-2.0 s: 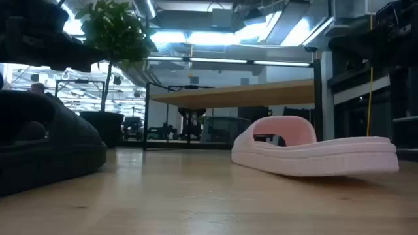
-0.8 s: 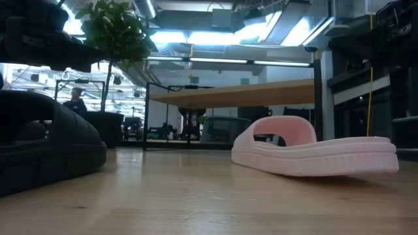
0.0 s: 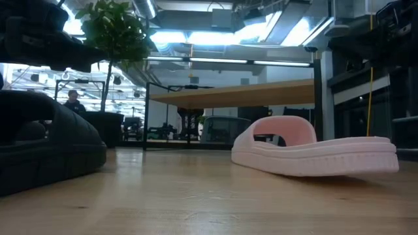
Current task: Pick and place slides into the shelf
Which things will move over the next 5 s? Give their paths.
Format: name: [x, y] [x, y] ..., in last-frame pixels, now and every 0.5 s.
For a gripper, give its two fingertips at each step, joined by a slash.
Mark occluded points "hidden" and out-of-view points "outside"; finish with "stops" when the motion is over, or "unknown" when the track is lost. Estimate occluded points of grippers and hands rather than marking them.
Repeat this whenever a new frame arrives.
robot's left gripper: [107, 57]/[107, 57] [106, 57]/[106, 57] [107, 57]/[107, 57] [106, 57]/[106, 57] [106, 57]/[106, 57] [107, 57]/[106, 57] [108, 41]/[108, 41] [111, 30]/[111, 30] [109, 55]/[109, 55] [110, 68]/[110, 68] [111, 61]/[111, 61]
robot's right gripper: [329, 40]/[327, 43] [329, 40]/[327, 43] [329, 40]/[327, 42] [329, 40]/[327, 43] [329, 40]/[327, 43] [329, 43]/[326, 46] [327, 66]/[324, 68] [326, 68]/[324, 69] [345, 6]/[340, 10] outside outside

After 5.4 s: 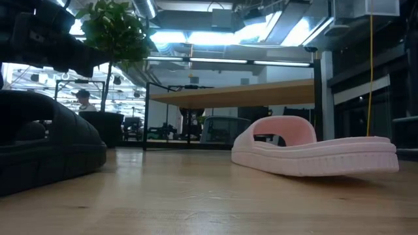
robot's left gripper: [111, 59]/[111, 59] [111, 58]/[111, 58] [112, 50]/[112, 50] stops

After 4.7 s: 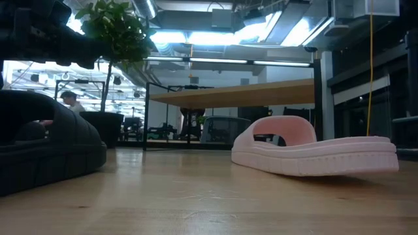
pink slide sandal: hidden hidden hidden hidden hidden hidden hidden [412, 125] [365, 85] [319, 45] [272, 23]
robot's right gripper: outside outside outside outside outside outside outside outside outside [320, 10]/[320, 10] [269, 0]/[269, 0]

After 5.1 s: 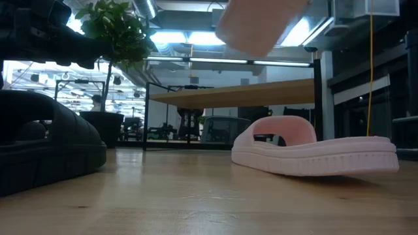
pink slide sandal: [259, 20] [254, 15] [255, 28] [260, 35] [281, 26] [296, 37] [293, 52] [291, 60] [293, 61] [295, 64] [295, 63]
robot's right gripper: outside outside [258, 16]/[258, 16] [262, 26]/[263, 26] [284, 6]/[284, 6] [303, 24]/[303, 24] [300, 41]/[300, 41] [299, 49]/[299, 49] [299, 49]/[300, 49] [301, 50]/[301, 50] [302, 52]/[303, 52]

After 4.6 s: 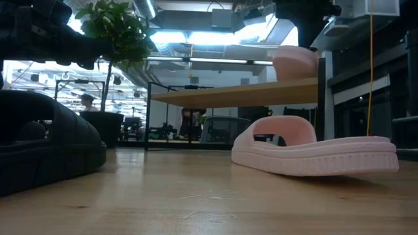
wooden shelf with black frame: [240, 101] [241, 101] [242, 101] [242, 101] [242, 101] [242, 101] [246, 101] stops
robot's left gripper: [113, 48]/[113, 48] [113, 48]/[113, 48] [113, 48]/[113, 48] [113, 48]/[113, 48] [113, 48]/[113, 48] [113, 48]/[113, 48] [113, 48]/[113, 48] [113, 48]/[113, 48] [113, 48]/[113, 48] [98, 37]/[98, 37] [86, 29]/[86, 29]
robot's right gripper: [301, 51]/[301, 51] [303, 52]/[303, 52] [302, 52]/[305, 52] [302, 52]/[305, 52] [276, 47]/[276, 47] [264, 58]/[264, 58] [276, 72]/[276, 72] [245, 53]/[246, 53] outside outside [309, 14]/[309, 14]

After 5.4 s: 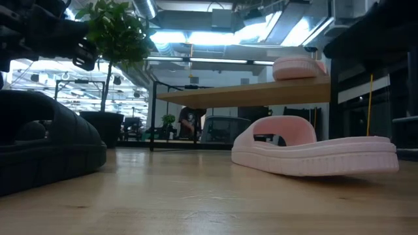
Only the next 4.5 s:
robot's left gripper: [88, 30]/[88, 30] [98, 36]/[98, 36] [97, 37]/[97, 37] [97, 37]/[97, 37] [97, 40]/[97, 40] [97, 45]/[97, 45] stops
robot's right gripper: [321, 52]/[321, 52] [302, 58]/[302, 58] [287, 15]/[287, 15] [278, 54]/[278, 54] [257, 65]/[257, 65] [261, 83]/[260, 82] [267, 89]/[263, 84] [268, 100]/[263, 95] [273, 115]/[269, 111] [260, 118]/[257, 113]

